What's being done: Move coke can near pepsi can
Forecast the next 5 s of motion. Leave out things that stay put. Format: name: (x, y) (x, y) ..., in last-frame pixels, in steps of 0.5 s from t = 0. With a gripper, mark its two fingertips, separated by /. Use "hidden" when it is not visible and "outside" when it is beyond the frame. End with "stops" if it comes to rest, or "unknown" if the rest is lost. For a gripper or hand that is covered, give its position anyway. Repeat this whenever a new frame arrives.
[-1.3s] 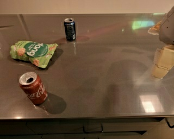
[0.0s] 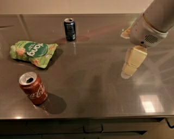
red coke can: (34, 88) (34, 88) (34, 88) (34, 88) (34, 88) (34, 88) (34, 88) (34, 88) (34, 88) (34, 88) (35, 85)
robot gripper: (125, 77)/(122, 35) (108, 81)/(104, 39) (92, 88)/(89, 43) (78, 94)/(76, 48) (68, 98)/(68, 52) (58, 103)/(60, 56) (49, 103)/(54, 57) (42, 103)/(48, 57) (35, 103)/(45, 58) (30, 103)/(38, 64) (30, 95)/(36, 69)

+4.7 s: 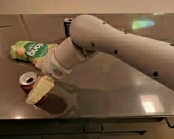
red coke can: (34, 88) (36, 83) (43, 74) (57, 59) (69, 46) (77, 38) (81, 32) (81, 31) (81, 31) (80, 32) (80, 34)
robot gripper: (29, 102)/(36, 66) (30, 91)/(36, 70) (38, 79)/(43, 64) (52, 63)/(57, 50) (64, 49)/(68, 39) (71, 40)/(76, 30) (76, 33)/(80, 25) (76, 32)/(80, 25) (76, 32)/(80, 25) (75, 32)/(79, 26) (75, 34)/(79, 27)

